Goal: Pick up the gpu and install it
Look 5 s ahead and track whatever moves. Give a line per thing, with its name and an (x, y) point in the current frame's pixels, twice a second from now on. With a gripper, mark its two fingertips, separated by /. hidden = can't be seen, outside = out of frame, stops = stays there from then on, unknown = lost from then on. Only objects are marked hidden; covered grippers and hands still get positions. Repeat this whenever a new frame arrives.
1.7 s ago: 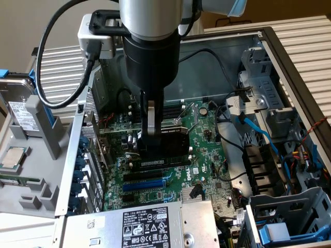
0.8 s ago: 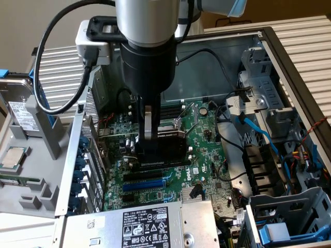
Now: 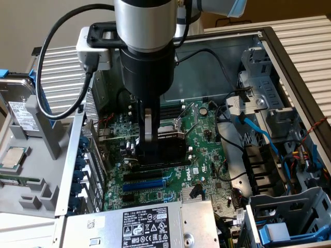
graphics card with black heatsink: (142, 152) (142, 153) (141, 153) (141, 154) (141, 155) (141, 156) (140, 156) (139, 157) (138, 157) stops
robot gripper: (148, 152)/(148, 147) (149, 153)/(149, 147) (149, 153)/(149, 148) (149, 154)/(149, 149) (149, 154)/(149, 149) (149, 155)/(149, 150) (148, 155)/(148, 150) (147, 156)/(147, 151) (147, 156)/(147, 151) stops

